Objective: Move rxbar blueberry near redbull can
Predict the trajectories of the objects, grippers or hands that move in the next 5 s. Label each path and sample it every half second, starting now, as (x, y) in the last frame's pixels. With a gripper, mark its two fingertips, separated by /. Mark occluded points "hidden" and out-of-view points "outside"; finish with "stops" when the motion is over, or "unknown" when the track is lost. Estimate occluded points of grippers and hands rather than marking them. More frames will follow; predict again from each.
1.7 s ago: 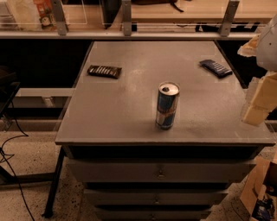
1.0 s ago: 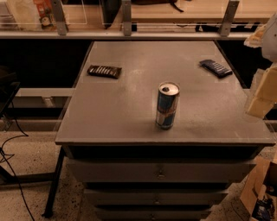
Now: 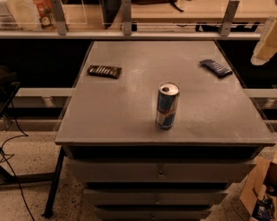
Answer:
robot gripper: (256, 63)/(259, 0) (257, 63)/(259, 0) (254, 60)/(259, 0) (244, 54)/(259, 0) (235, 54)/(255, 2) (227, 57)/(249, 5) (219, 65)/(241, 14) (215, 74)/(235, 27) (215, 79)/(235, 37) (216, 83)/(237, 43) (217, 86)/(238, 48)

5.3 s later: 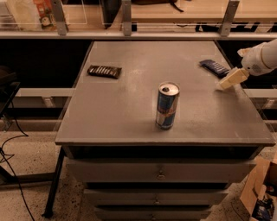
robot gripper: (217, 88)/(238, 52) (217, 87)/(235, 55) (217, 86)/(231, 59) (217, 83)/(230, 60) (219, 80)/(231, 58) (220, 77)/(232, 55) (219, 73)/(232, 52) (219, 75)/(231, 53) (217, 76)/(229, 56) (217, 79)/(228, 59) (220, 81)/(229, 65)

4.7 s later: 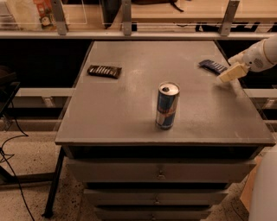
robot gripper: (218, 80)/(229, 60) (221, 82)/(230, 68) (225, 81)/(229, 73) (227, 79)/(229, 75) (230, 70)/(232, 68) (226, 72)/(237, 55) (224, 72)/(238, 51) (222, 73)/(236, 52) (219, 75)/(232, 55) (216, 76)/(229, 57) (212, 76)/(224, 59)

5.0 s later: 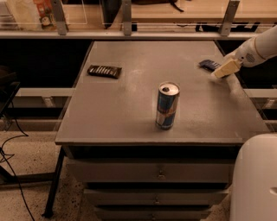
blue rxbar blueberry bar: (215, 69) (215, 69) (216, 68) (219, 66) (227, 58) (224, 52) (218, 52) (212, 54) (208, 65) (202, 80) (195, 95)
robot gripper: (212, 76)/(224, 59) (213, 72)/(219, 63) (214, 71)/(218, 64) (217, 67)/(220, 61) (227, 55)/(229, 52) (225, 49)/(227, 46) (220, 50)/(221, 46) (215, 52)/(216, 49) (210, 63)/(212, 58) (204, 78)/(206, 72) (197, 94)/(198, 87)

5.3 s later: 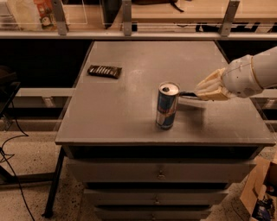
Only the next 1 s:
blue rxbar blueberry bar: (193, 96) (192, 100) (190, 108)
robot gripper: (195, 95)/(197, 88) (196, 102)/(197, 82) (201, 123)/(201, 63)

